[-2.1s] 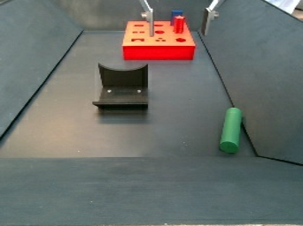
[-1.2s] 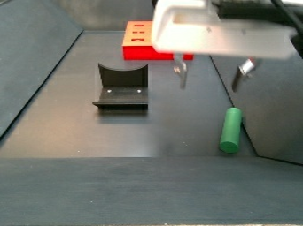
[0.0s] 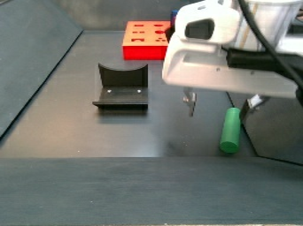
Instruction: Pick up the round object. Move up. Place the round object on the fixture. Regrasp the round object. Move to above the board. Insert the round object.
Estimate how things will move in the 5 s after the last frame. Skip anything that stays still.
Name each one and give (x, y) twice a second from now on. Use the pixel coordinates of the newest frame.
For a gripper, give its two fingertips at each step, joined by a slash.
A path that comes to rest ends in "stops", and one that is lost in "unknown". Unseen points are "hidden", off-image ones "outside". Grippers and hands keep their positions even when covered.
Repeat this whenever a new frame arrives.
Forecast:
green cylinder: (231, 130) (231, 130) (231, 130) (228, 130) (217, 127) (216, 125) (218, 122) (219, 116) (221, 107) (223, 97) (226, 86)
gripper: (196, 116)/(240, 121) (218, 131)/(263, 136) (210, 123)/(252, 128) (199, 120)/(238, 125) (195, 121)/(234, 127) (206, 122)/(223, 125) (207, 120)/(224, 122) (207, 115)/(224, 117) (209, 105)/(227, 107) (211, 94)/(229, 98) (213, 84)/(233, 87)

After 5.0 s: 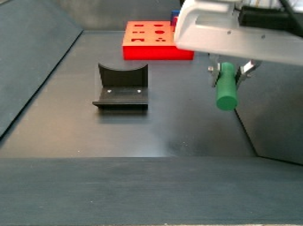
green cylinder: (226, 86) (234, 69) (224, 55) (202, 43) (180, 31) (162, 26) (145, 23) (129, 20) (122, 29) (124, 52) (124, 73)
gripper: (213, 84)/(233, 87) (219, 68)/(240, 71) (225, 46)/(248, 49) (194, 37)/(213, 37) (167, 32)/(185, 32) (148, 31)/(166, 31) (133, 23)/(151, 25) (120, 21)/(138, 22) (111, 20)/(129, 21) (115, 47)/(132, 46) (116, 74)/(131, 74)

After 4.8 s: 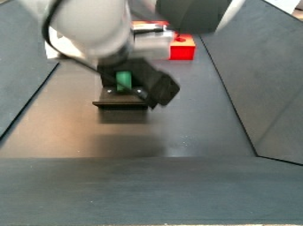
green cylinder: (124, 71) (123, 76) (122, 80) stops
gripper: (115, 65)/(131, 64) (109, 78)/(136, 77) (102, 61)/(137, 61) (98, 37)/(136, 36) (100, 5)/(138, 2) (99, 9)/(138, 4) (99, 11)/(138, 5) (99, 10)/(140, 5) (98, 7)/(141, 5) (99, 12)/(141, 10) (106, 46)/(144, 43)

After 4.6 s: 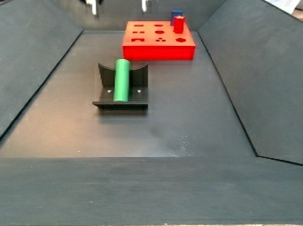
green cylinder: (122, 80) (122, 80) (122, 80) (122, 80) (125, 78) (128, 49) (127, 14) (127, 0) hidden hidden hidden
gripper: (101, 17)/(142, 15) (107, 52)/(144, 48) (109, 73)/(143, 70) (107, 77)/(141, 74) (118, 73)/(133, 71) (119, 43)/(135, 41) (117, 8)/(136, 8) outside outside outside outside

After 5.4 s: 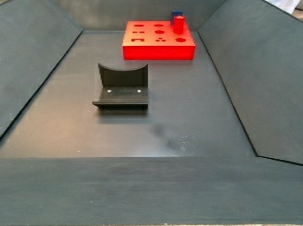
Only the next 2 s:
green cylinder: hidden (160, 0) (157, 12) (159, 17) (161, 27)
gripper: outside outside (150, 6)/(161, 6) (153, 12)/(163, 11) (155, 25)/(166, 25)

